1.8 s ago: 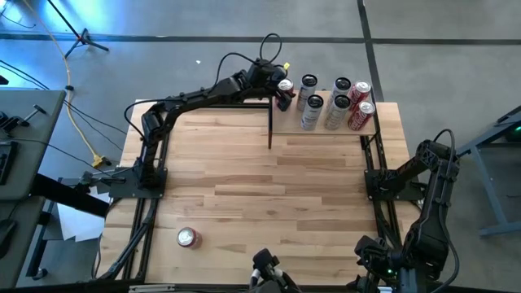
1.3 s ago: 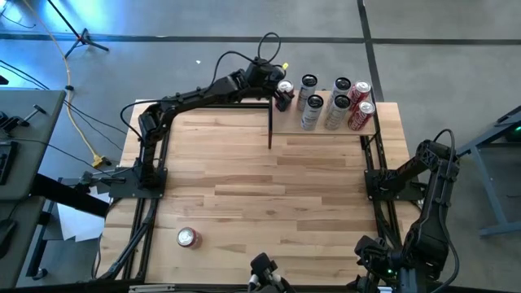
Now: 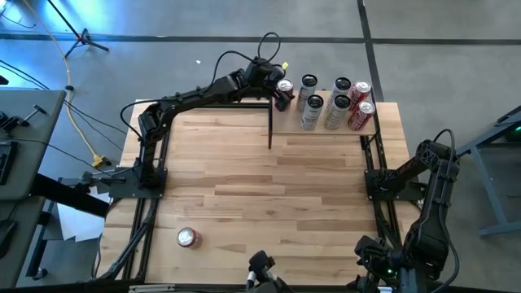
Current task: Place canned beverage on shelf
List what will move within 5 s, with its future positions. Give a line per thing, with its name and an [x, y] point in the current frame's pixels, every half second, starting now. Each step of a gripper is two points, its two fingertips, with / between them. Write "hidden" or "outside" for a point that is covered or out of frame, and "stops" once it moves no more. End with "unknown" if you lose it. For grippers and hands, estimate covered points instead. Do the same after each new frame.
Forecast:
robot's left gripper: [282, 82]/[294, 95] [273, 86]/[285, 98] [255, 99]/[268, 111] [230, 137]/[243, 153] [201, 196]/[216, 210] [185, 225]/[203, 235] [179, 230]/[200, 237] [178, 232]/[199, 239] stops

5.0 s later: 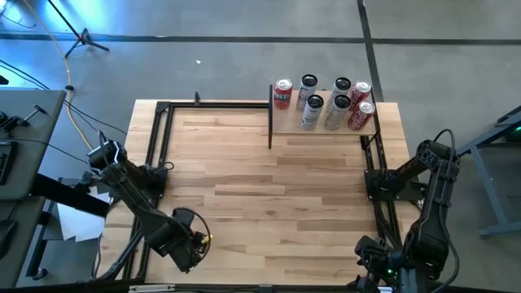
red soda can: [189, 238] [189, 238] [225, 208] [231, 190] [247, 160] [264, 140] [266, 139] [263, 152] [265, 159] [269, 163] [270, 166]
robot's left gripper: [177, 235]/[195, 240] [184, 233]/[199, 237] [207, 213]/[218, 221] [225, 178]/[234, 187] [240, 147]/[248, 157] [256, 127]/[265, 137] [261, 123]/[270, 132] [257, 136]/[264, 148] [265, 146]/[270, 157] [267, 150]/[272, 162] [266, 153]/[273, 167]

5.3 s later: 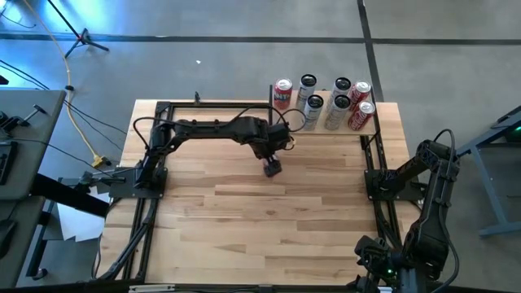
robot's left gripper: [268, 153]/[275, 168] [231, 149]/[238, 168] [193, 156]/[203, 170] [197, 167]/[205, 180] [202, 168]/[210, 181] stops
robot's right gripper: [348, 286]/[358, 266] [348, 286]/[358, 266] [348, 286]/[358, 266] [350, 286]/[359, 265] [336, 271]/[348, 255] [310, 244]/[325, 237] [272, 218]/[289, 215] [262, 196]/[281, 196] [263, 179]/[282, 178] [260, 176]/[281, 175] [261, 167]/[281, 164]

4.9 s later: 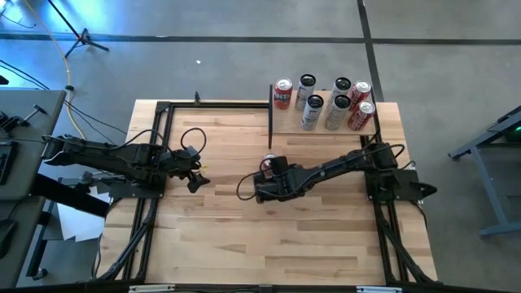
red soda can: [270, 166] [270, 166] [270, 166] [271, 166] [279, 145] [286, 124] [285, 120] [284, 117] stops
robot's right gripper: [261, 170]/[281, 166] [261, 160]/[281, 158] [262, 160]/[280, 159] [260, 160]/[275, 159] [269, 139]/[286, 136] [277, 117]/[295, 117] [276, 110]/[293, 112] stops

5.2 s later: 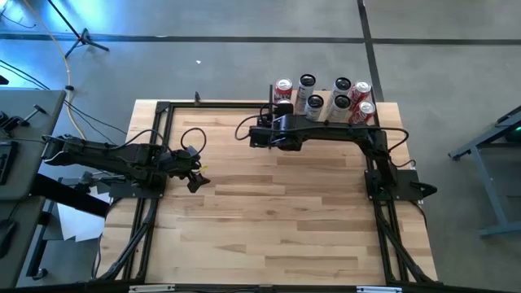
robot's right gripper: [273, 114]/[294, 115] [277, 122]/[299, 124] [274, 152]/[296, 151] [279, 178]/[300, 169] [295, 173]/[308, 170] [298, 156]/[315, 149] [295, 160]/[303, 147] [314, 176]/[314, 153] [331, 185]/[326, 161] [337, 184]/[331, 160] [343, 181]/[336, 158]

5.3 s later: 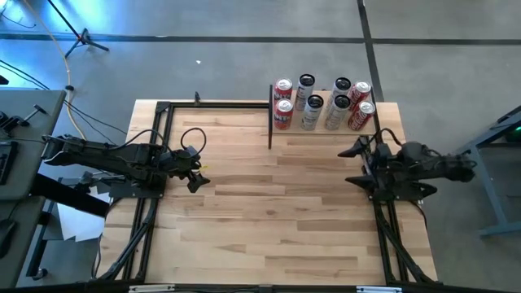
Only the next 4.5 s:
robot's left gripper: [202, 168]/[210, 180] [202, 168]/[210, 180] [202, 168]/[210, 180] [202, 168]/[210, 180] [202, 168]/[209, 180] [203, 141]/[211, 155] [202, 138]/[210, 154] stops
robot's right gripper: [345, 178]/[337, 156] [334, 173]/[327, 156] [332, 161]/[329, 144] stops

